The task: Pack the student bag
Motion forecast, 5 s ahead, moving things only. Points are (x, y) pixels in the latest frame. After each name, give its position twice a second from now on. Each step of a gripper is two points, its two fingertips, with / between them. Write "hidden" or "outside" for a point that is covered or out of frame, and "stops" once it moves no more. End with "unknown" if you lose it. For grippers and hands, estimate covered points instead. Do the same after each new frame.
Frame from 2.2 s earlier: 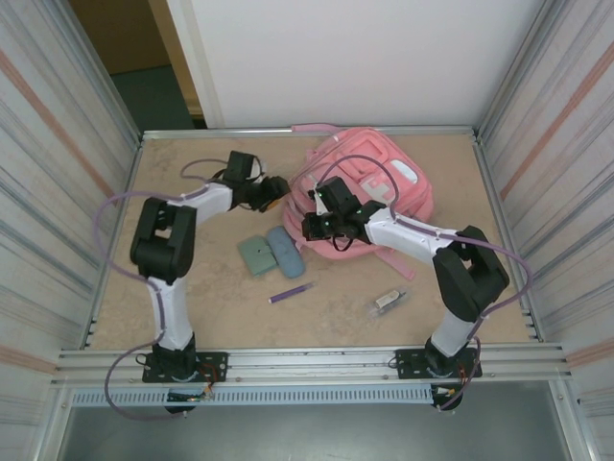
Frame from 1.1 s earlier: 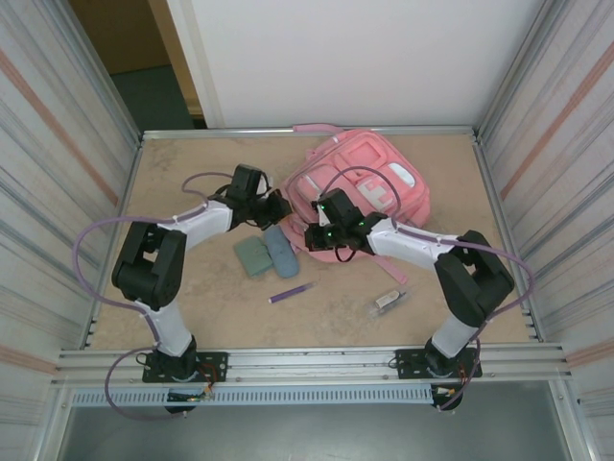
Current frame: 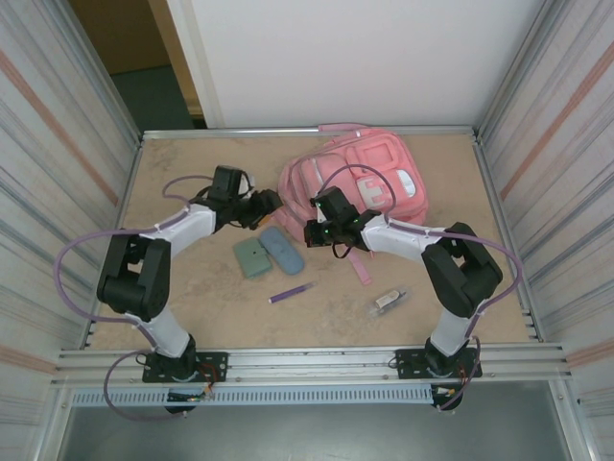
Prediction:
pink backpack: (353, 189) (350, 190) (350, 189) (352, 188) (362, 194) (351, 195) (327, 201) (320, 204) (320, 204) (320, 204) (318, 199)
blue glasses case: (282, 251) (282, 251) (282, 251) (282, 251) (282, 251) (281, 255) (277, 272) (275, 278) stops
purple pen: (293, 292) (293, 292) (293, 292) (293, 292) (293, 292) (293, 292) (302, 318) (316, 348) (323, 361) stops
robot's left gripper: (271, 214)/(283, 204) (295, 211)/(297, 211) (288, 206)/(288, 206) (291, 207)/(291, 207) (326, 227)/(326, 227) (336, 239)/(336, 239) (375, 251)/(378, 250) (356, 218)/(377, 232) (350, 210)/(369, 236) (344, 204)/(361, 227) (350, 215)/(355, 221)
robot's right gripper: (307, 231)/(308, 231) (304, 234)/(304, 234) (341, 249)/(342, 249) (361, 250)/(370, 252) (379, 208)/(393, 215) (381, 213)/(392, 221) (363, 188)/(373, 196) (370, 186)/(381, 194) (383, 185)/(394, 192) (385, 191)/(397, 199) (388, 191)/(400, 200)

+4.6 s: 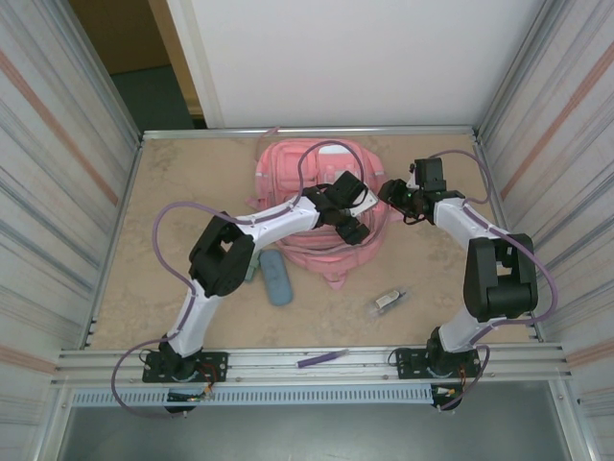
pink backpack: (320, 204) (317, 198) (310, 193) (310, 195) (309, 196) (309, 197) (309, 197) (310, 196) (314, 192) (319, 188) (322, 187)
robot's left gripper: (345, 208)/(362, 231) (351, 214)/(351, 214) (327, 203)/(327, 204) (322, 200)/(322, 201) (322, 198)/(322, 199) (320, 200)/(320, 201) (320, 198)/(320, 199) (319, 196)/(319, 197) (323, 190)/(323, 191) (326, 188)/(327, 190) (334, 191)/(334, 192)
robot's right gripper: (385, 191)/(397, 199) (388, 192)/(400, 200) (373, 181)/(384, 185) (355, 192)/(364, 188) (356, 201)/(361, 194) (361, 199)/(367, 190) (360, 201)/(361, 198) (362, 199)/(362, 198) (363, 195)/(363, 194) (348, 209)/(348, 208) (339, 218)/(341, 215)

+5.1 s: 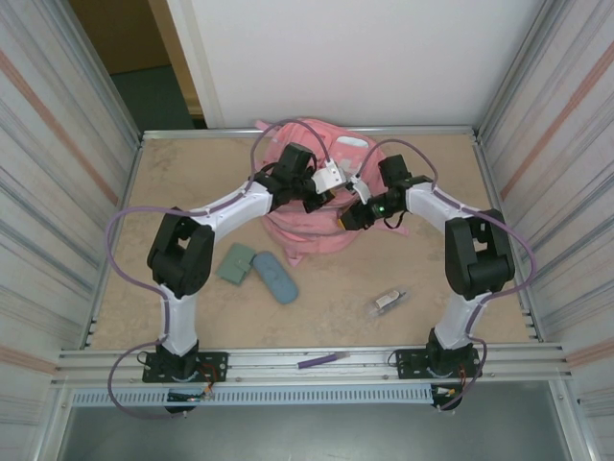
pink backpack: (322, 186) (324, 186) (326, 186) (327, 186) (327, 185) (325, 183) (322, 182) (328, 181) (334, 181) stops
robot's left gripper: (335, 190)/(336, 191) (336, 188)/(337, 189) (336, 188)/(337, 189) (338, 187)/(338, 188) (338, 183)/(345, 193) (257, 177)/(278, 177) (256, 191)/(273, 188) (290, 212)/(303, 208) (311, 223)/(324, 218) (282, 207)/(296, 202) (312, 220)/(324, 218)
robot's right gripper: (339, 221)/(342, 218) (351, 206)/(356, 205) (341, 211)/(344, 209) (340, 212)/(341, 211) (332, 216)/(334, 216) (320, 219)/(321, 219) (327, 218)/(328, 219) (341, 216)/(341, 216) (339, 220)/(340, 220) (337, 214)/(339, 215) (340, 209)/(342, 209)

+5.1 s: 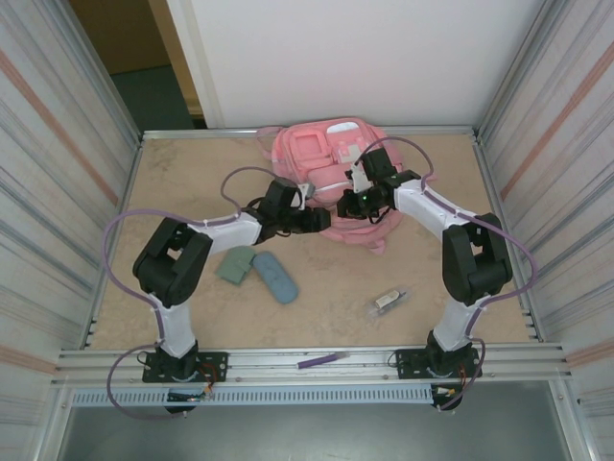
pink backpack: (337, 180) (338, 179) (338, 180) (338, 181) (336, 182) (324, 185) (315, 183) (313, 181) stops
robot's left gripper: (320, 221)/(333, 220) (323, 224)/(336, 223) (273, 194)/(289, 189) (289, 182)/(294, 180) (288, 195)/(288, 195) (295, 208)/(295, 208) (280, 228)/(296, 223) (264, 203)/(277, 196) (275, 198)/(275, 198) (270, 199)/(280, 193) (339, 208)/(344, 226)
robot's right gripper: (339, 210)/(341, 210) (338, 213)/(340, 213) (345, 213)/(347, 213) (350, 214)/(352, 214) (355, 213)/(357, 213) (348, 220)/(350, 220) (354, 205)/(356, 206) (354, 205)/(356, 205) (360, 212)/(362, 211) (364, 218)/(374, 213) (361, 200)/(374, 199)

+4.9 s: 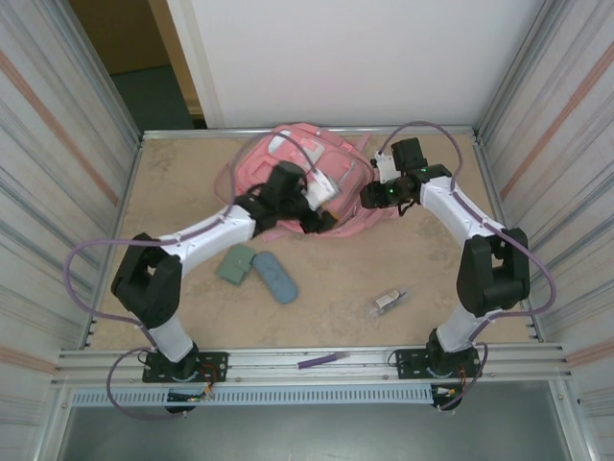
pink backpack: (310, 181) (309, 179) (307, 176) (307, 177) (307, 178) (307, 180) (309, 178) (309, 179) (312, 184) (316, 189) (318, 194)
robot's left gripper: (328, 200)/(337, 216) (322, 198)/(325, 217) (328, 204)/(328, 204) (323, 185)/(323, 185) (328, 162)/(330, 165) (232, 170)/(243, 169) (238, 186)/(250, 180) (246, 181)/(246, 181) (255, 207)/(255, 207) (258, 210)/(258, 210) (251, 211)/(251, 211)
robot's right gripper: (365, 197)/(378, 195) (349, 207)/(361, 206) (354, 204)/(355, 204) (346, 198)/(347, 198) (326, 204)/(327, 204) (336, 204)/(336, 203) (345, 198)/(346, 198) (344, 199)/(345, 199) (327, 205)/(328, 205) (304, 210)/(305, 209) (303, 207)/(314, 204)

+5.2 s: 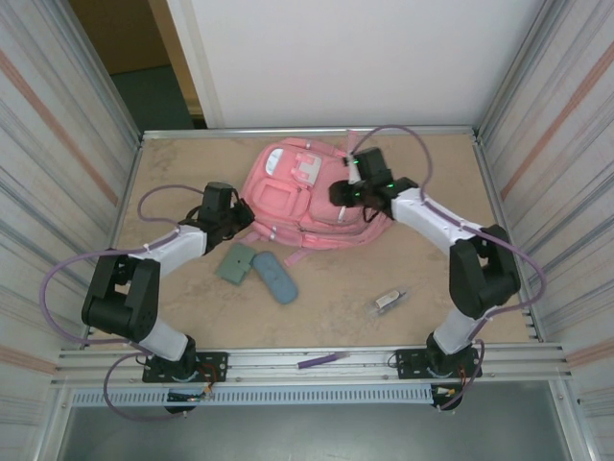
robot's left gripper: (250, 212)/(251, 212) (243, 217)/(254, 213) (199, 213)/(232, 205) (239, 221)/(271, 226) (251, 227)/(282, 233) (257, 201)/(287, 207) (243, 176)/(272, 185) (258, 215)/(286, 222) (251, 216)/(279, 214) (245, 198)/(272, 194) (220, 208)/(249, 200)
robot's right gripper: (335, 190)/(349, 189) (375, 183)/(408, 187) (373, 182)/(399, 189) (358, 187)/(374, 193) (360, 192)/(361, 192) (348, 171)/(348, 171) (327, 186)/(327, 186) (328, 204)/(328, 204) (325, 221)/(331, 225) (286, 238)/(310, 232) (267, 286)/(291, 271)

